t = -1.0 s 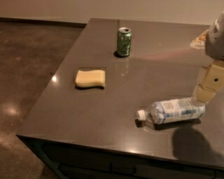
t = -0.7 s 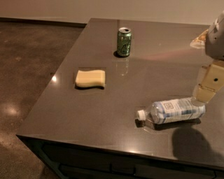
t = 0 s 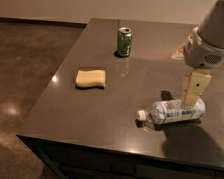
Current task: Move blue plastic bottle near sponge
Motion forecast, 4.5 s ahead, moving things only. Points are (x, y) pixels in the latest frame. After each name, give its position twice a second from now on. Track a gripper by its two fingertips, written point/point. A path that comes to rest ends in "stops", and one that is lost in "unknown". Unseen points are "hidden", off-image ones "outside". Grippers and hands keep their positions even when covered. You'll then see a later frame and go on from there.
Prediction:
clear plastic bottle with blue label: (173, 111) (173, 111) (173, 111) (171, 109) (170, 108) (165, 102) (149, 97) (132, 94) (115, 95) (110, 94)
robot gripper: (173, 57)/(186, 108) (168, 66)/(189, 116) (164, 75)/(193, 125) (165, 83)/(187, 121) (166, 91)/(181, 116) (163, 89)/(173, 110) (150, 83)/(159, 103) (134, 79)/(143, 100) (119, 81)/(126, 101) (114, 79)/(122, 100)

